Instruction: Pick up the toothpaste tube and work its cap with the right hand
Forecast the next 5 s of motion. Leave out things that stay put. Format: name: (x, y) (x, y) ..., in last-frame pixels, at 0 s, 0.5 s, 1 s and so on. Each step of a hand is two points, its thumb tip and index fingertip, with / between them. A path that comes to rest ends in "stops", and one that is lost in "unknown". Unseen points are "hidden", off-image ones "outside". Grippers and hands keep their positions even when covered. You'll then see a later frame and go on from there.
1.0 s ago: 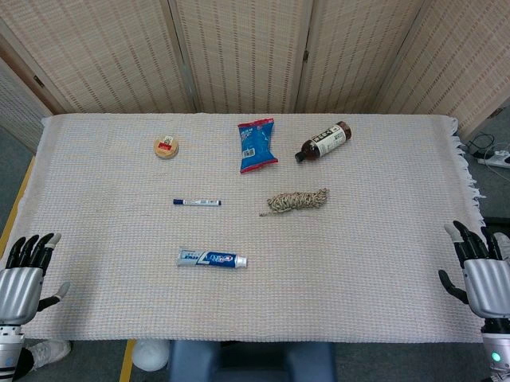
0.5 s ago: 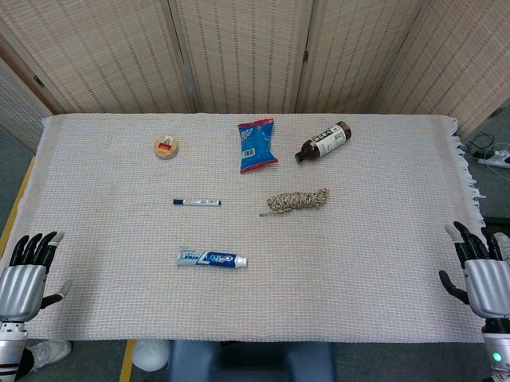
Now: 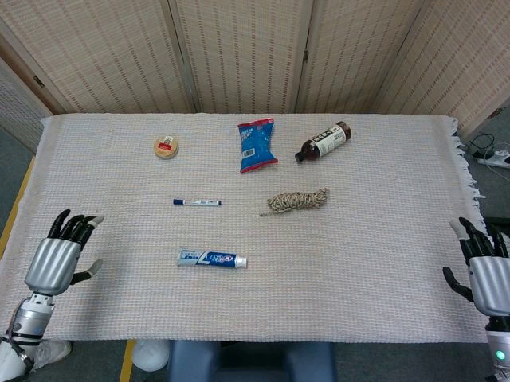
blue and white toothpaste tube: (211, 259) (211, 259) (211, 259) (210, 255) (210, 254) (208, 256) (200, 247) (213, 250) (222, 251) stops
left robot hand: (101, 261)/(103, 217) (164, 261)/(178, 224) (196, 268)/(215, 238) (197, 263)/(214, 237) (201, 263)/(216, 241) (202, 264)/(212, 244) (194, 257)/(200, 236) (206, 260)/(210, 238) (218, 261)/(220, 239) (223, 261)/(224, 239) (222, 262)/(223, 240)
right robot hand: (445, 268)/(451, 222) (449, 266)/(456, 220) (453, 268)/(459, 221) (455, 269)/(461, 223) (455, 269)/(461, 223) (452, 268)/(458, 221) (418, 263)/(418, 216) (324, 258)/(307, 215) (280, 256)/(258, 215) (262, 254)/(238, 213) (262, 252)/(240, 211)

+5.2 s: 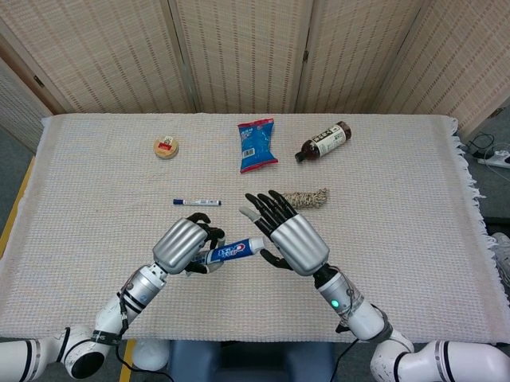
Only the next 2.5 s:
blue and white toothpaste tube: (225, 253) (223, 252) (217, 250) (213, 248) stops
left robot hand: (222, 263)/(222, 241) (219, 262)/(220, 241) (213, 259)/(215, 239) (207, 257)/(213, 238) (202, 255)/(215, 237) (169, 240)/(178, 214)
right robot hand: (262, 251)/(241, 209) (263, 248)/(240, 205) (267, 247)/(244, 206) (294, 245)/(276, 203) (335, 240)/(322, 196) (374, 244)/(364, 199)

